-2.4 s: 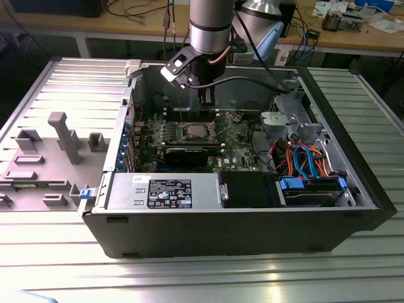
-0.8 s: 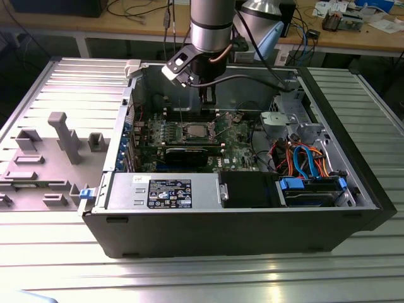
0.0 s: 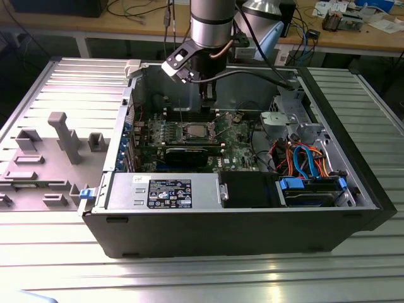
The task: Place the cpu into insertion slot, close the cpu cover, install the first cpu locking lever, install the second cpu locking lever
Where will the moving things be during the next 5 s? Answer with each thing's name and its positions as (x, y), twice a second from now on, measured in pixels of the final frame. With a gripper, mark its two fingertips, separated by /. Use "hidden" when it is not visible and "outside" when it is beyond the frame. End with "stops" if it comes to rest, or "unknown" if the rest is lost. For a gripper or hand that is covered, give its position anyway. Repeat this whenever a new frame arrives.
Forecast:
gripper: (204, 112)/(204, 112) (205, 110)/(205, 110) (205, 110)/(205, 110) (205, 110)/(205, 110) (206, 110)/(206, 110) (208, 110)/(208, 110) (209, 110)/(209, 110) (210, 110)/(210, 110) (210, 110)/(210, 110) (210, 111)/(210, 111) (214, 112)/(214, 111)

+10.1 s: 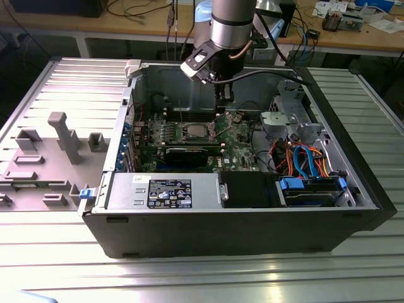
gripper: (219, 112)/(219, 112) (219, 112)/(219, 112) (220, 112)/(220, 112) (220, 112)/(220, 112) (221, 112)/(221, 112) (221, 112)/(221, 112) (222, 112)/(222, 112) (223, 112)/(223, 112) (224, 112)/(224, 112) stops

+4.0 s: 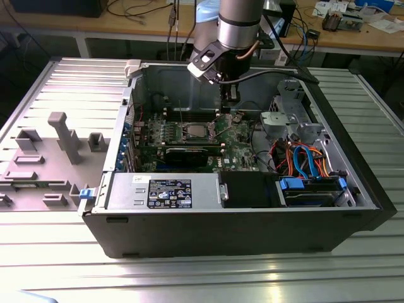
gripper: (224, 112)/(224, 112) (225, 112)/(225, 112) (227, 112)/(227, 112) (228, 112)/(228, 112) (228, 112)/(228, 112) (228, 112)/(228, 112) (228, 113)/(228, 112) (231, 113)/(230, 112) (232, 113)/(232, 113) (234, 113)/(234, 113) (237, 114)/(237, 114)

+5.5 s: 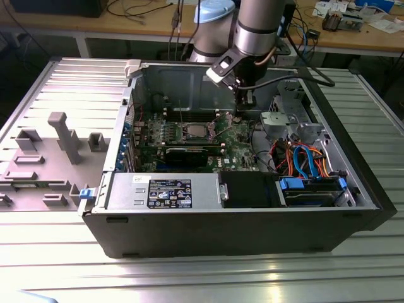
gripper: (238, 116)/(238, 116) (238, 118)/(238, 118) (237, 119)/(237, 119) (235, 119)/(235, 119) (235, 119)/(235, 119) (234, 119)/(234, 119) (234, 119)/(234, 119) (233, 119)/(233, 119) stops

